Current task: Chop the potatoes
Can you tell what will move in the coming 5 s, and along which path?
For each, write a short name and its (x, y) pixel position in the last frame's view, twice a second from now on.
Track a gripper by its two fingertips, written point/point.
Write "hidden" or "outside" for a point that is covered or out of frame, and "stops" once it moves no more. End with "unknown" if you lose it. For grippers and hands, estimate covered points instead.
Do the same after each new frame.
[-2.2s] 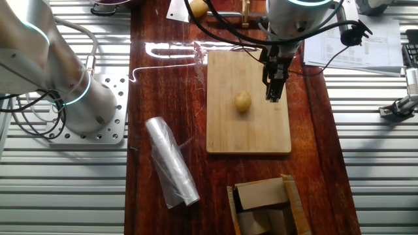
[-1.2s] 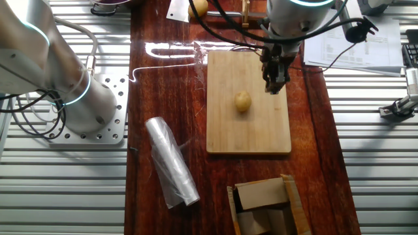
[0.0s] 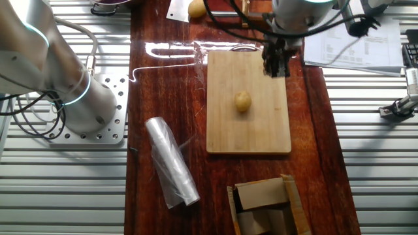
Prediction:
gripper: (267, 73)/(267, 73) (264, 65)/(264, 65) (264, 65)/(264, 65) (262, 42)/(265, 50) (262, 41)/(263, 47) (261, 33)/(263, 38) (259, 23)/(263, 35) (261, 19)/(263, 31) (261, 12)/(263, 23) (261, 12)/(262, 23) (262, 8)/(263, 19)

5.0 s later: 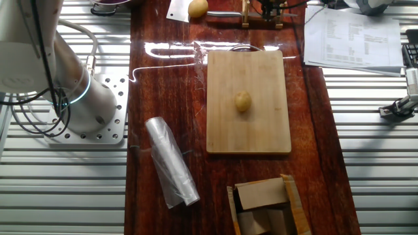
steel knife with taped blade: (251, 15) (251, 15) (251, 15) (251, 15) (251, 15) (251, 15) (251, 13) (251, 10) (250, 7) stops
gripper: (262, 8)/(263, 19) (262, 8)/(263, 19) (260, 10)/(261, 21) (258, 12)/(259, 23) (258, 13)/(259, 24) (258, 11)/(259, 22) (259, 11)/(259, 17) (259, 11)/(259, 15) (260, 12)/(260, 13) stops

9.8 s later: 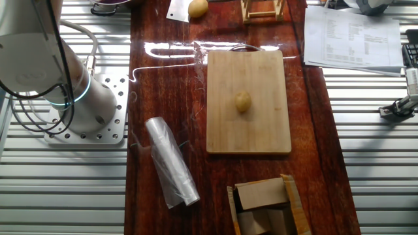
steel knife with taped blade: hidden hidden hidden hidden hidden hidden (245, 7) (244, 14) (242, 18) (239, 36) (239, 42)
gripper: (259, 3)/(259, 3) outside outside outside outside outside (250, 12)/(250, 13) (249, 17)/(249, 17) (249, 20)/(250, 20) (244, 41)/(244, 41) (246, 43)/(246, 43)

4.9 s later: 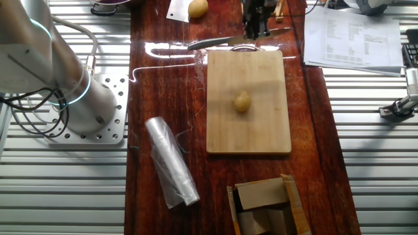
steel knife with taped blade: (240, 39) (237, 55) (237, 67) (235, 70) (234, 88) (239, 89) (244, 89) (243, 90) stops
gripper: (247, 41)/(247, 41) (245, 53)/(245, 53) (239, 72)/(240, 72) (240, 72)/(240, 72) (239, 89)/(239, 89) (240, 89)/(240, 89) (252, 92)/(253, 92) (249, 92)/(249, 92) (247, 92)/(247, 92) stops

